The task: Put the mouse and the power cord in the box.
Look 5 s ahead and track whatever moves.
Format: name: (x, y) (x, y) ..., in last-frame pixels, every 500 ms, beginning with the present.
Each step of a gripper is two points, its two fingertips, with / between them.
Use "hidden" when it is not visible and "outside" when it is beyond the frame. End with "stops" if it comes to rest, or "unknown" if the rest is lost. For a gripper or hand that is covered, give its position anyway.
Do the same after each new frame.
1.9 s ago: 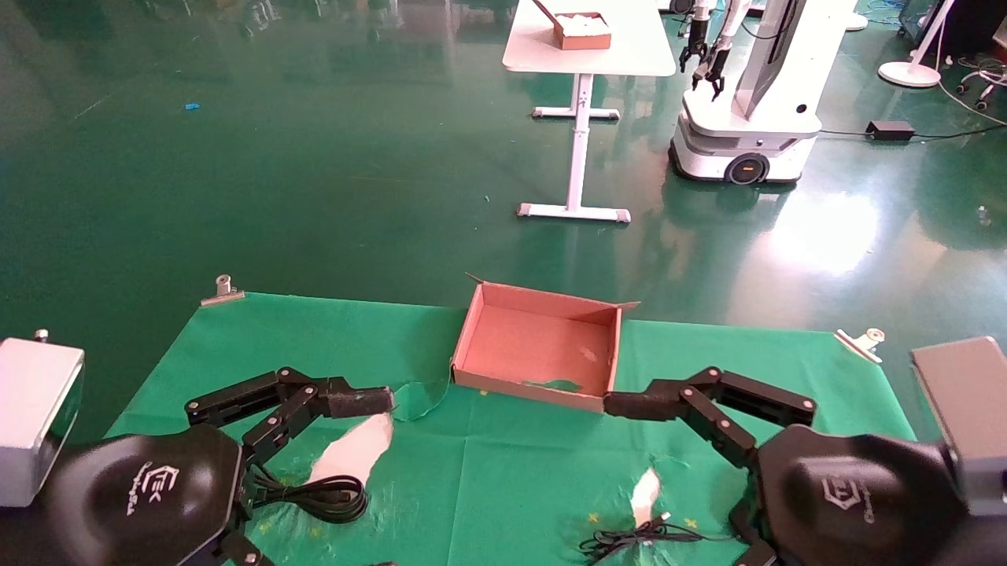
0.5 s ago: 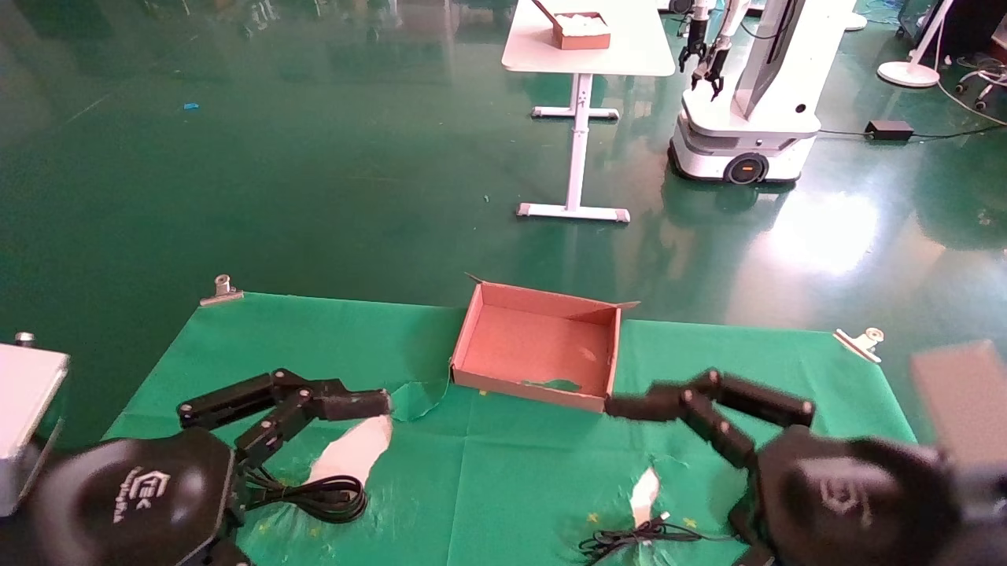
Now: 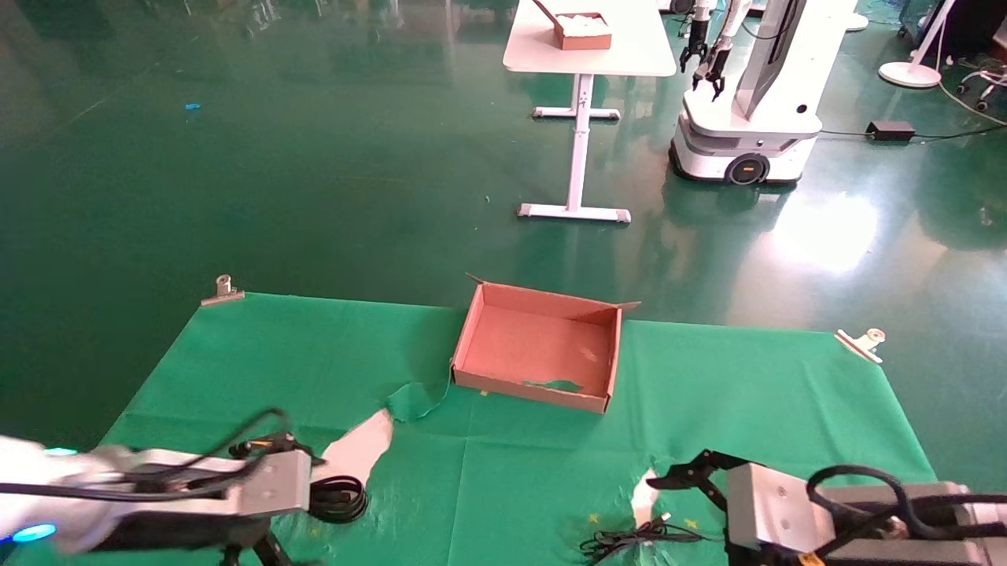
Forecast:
black coiled power cord: (305, 494) (305, 489) (305, 488) (305, 487) (305, 487) (305, 487) (306, 478) (325, 453) (416, 399) (506, 345) (570, 307)
black wired mouse: hidden (765, 511) (765, 511) (765, 511) hidden hidden hidden hidden hidden hidden (797, 419)
robot's left gripper: (309, 561)/(315, 486) (282, 500)/(291, 438) (283, 502)/(288, 440) (286, 498)/(291, 437) (286, 498)/(291, 437) (287, 497)/(291, 437) (289, 492)/(292, 443) (292, 479)/(294, 455) (294, 470)/(294, 461) (385, 389)/(385, 381) (537, 326)/(538, 318)
robot's right gripper: outside/(653, 488) outside/(663, 508) outside/(659, 521) outside/(647, 512) (631, 559)/(630, 490) (633, 556)/(633, 490) (629, 551)/(629, 494) (625, 538)/(626, 507) (624, 526)/(624, 517) (651, 434)/(652, 429) (775, 326)/(777, 321)

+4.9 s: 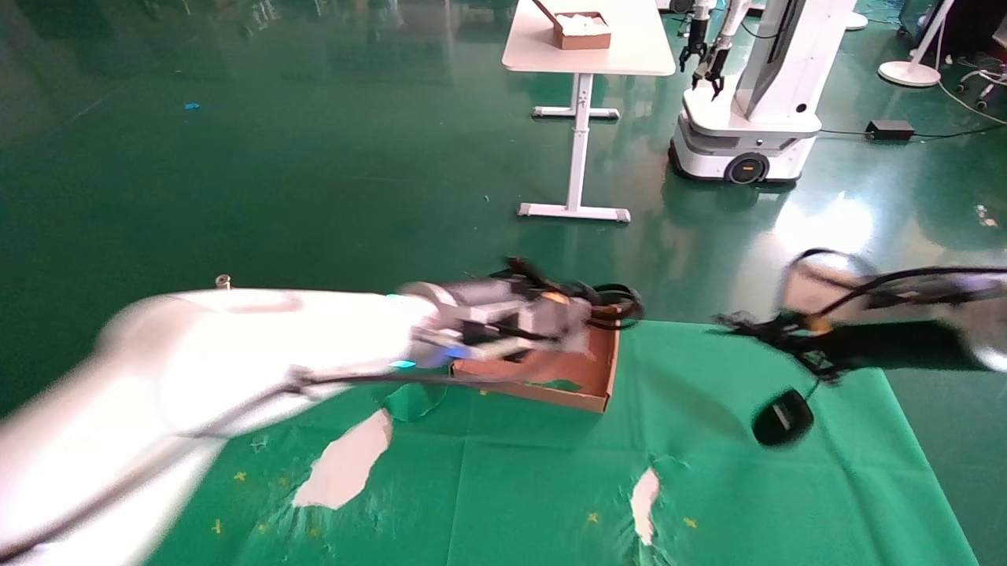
black coiled power cord: (579, 302) (532, 327) (541, 366) stops
black wired mouse: (782, 415) (856, 432) (732, 362) (725, 428) (649, 387) (572, 346) stops
robot's left gripper: (526, 326)/(527, 318) (525, 329)/(528, 321) (504, 313)/(507, 297) (362, 266)/(360, 228) (340, 279)/(336, 225) (335, 281)/(331, 224) (338, 281)/(333, 224) (338, 281)/(333, 224) (339, 301)/(332, 244) (365, 388)/(348, 334) (409, 450)/(386, 391)
robot's right gripper: (751, 338)/(753, 334) (799, 323)/(801, 317) (749, 322)/(751, 317) (658, 301)/(659, 296) (544, 289)/(545, 285) (552, 311)/(553, 305) (546, 322)/(550, 304) (534, 360)/(550, 319) (538, 385)/(565, 326) (563, 426)/(589, 345) (608, 526)/(619, 398)

